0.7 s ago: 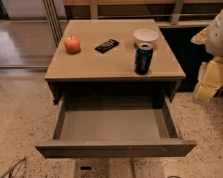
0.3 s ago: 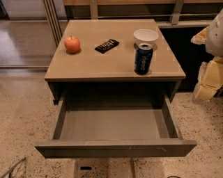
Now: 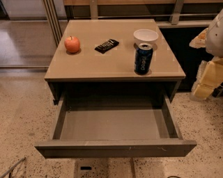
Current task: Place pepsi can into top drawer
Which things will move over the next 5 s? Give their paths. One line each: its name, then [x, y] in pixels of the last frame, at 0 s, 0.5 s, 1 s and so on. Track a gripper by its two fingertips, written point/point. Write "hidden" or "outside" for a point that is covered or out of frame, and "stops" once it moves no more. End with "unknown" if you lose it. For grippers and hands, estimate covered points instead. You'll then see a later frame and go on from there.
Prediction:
robot gripper: [194, 98]/[190, 45] [182, 72]/[182, 48] [173, 60]/[176, 46] [166, 55]/[170, 41] [160, 51]/[164, 37] [152, 60]/[168, 24] [144, 62]/[164, 22] [139, 63]/[159, 28] [136, 64]/[153, 34] [134, 62]/[145, 41] [135, 59]/[143, 44]

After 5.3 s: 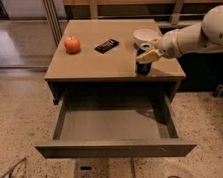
blue pepsi can: [144, 59] [148, 64] [147, 70] [143, 80] [139, 98] [136, 111] [134, 112] [133, 114] [132, 117] stops
robot gripper: [137, 59]/[144, 44] [141, 65]/[146, 48] [140, 72]/[144, 54] [137, 82]/[140, 64] [133, 100]/[135, 83] [130, 114]/[132, 98] [129, 116]/[130, 100] [128, 118]/[129, 102] [127, 120]/[128, 104] stops

